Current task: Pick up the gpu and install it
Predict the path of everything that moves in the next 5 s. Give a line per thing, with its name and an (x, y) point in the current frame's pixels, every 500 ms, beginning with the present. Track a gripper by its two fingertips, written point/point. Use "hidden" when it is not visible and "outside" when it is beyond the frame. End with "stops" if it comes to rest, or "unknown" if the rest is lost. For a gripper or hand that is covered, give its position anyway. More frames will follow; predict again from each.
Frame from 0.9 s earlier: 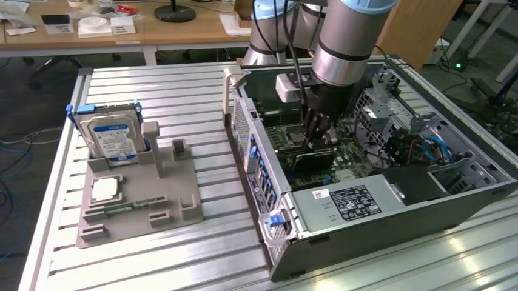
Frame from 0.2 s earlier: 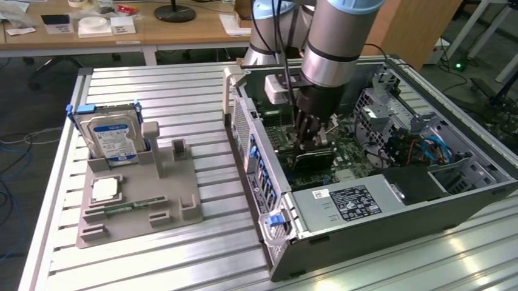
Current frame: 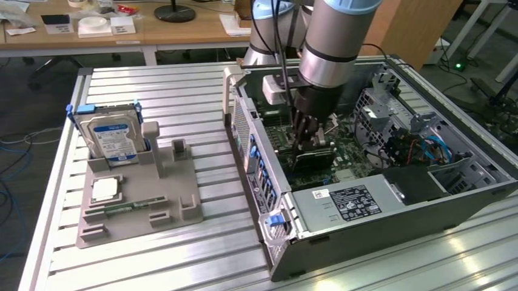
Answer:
gripper: (297, 153)/(297, 153) (296, 153)/(296, 154) (295, 153)/(295, 153) (292, 153)/(292, 154) stops

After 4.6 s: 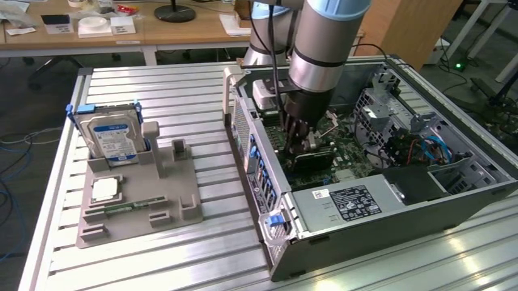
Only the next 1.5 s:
gripper: (288, 157)/(288, 157) (289, 154)/(289, 155) (294, 154)/(294, 154) (301, 153)/(301, 153)

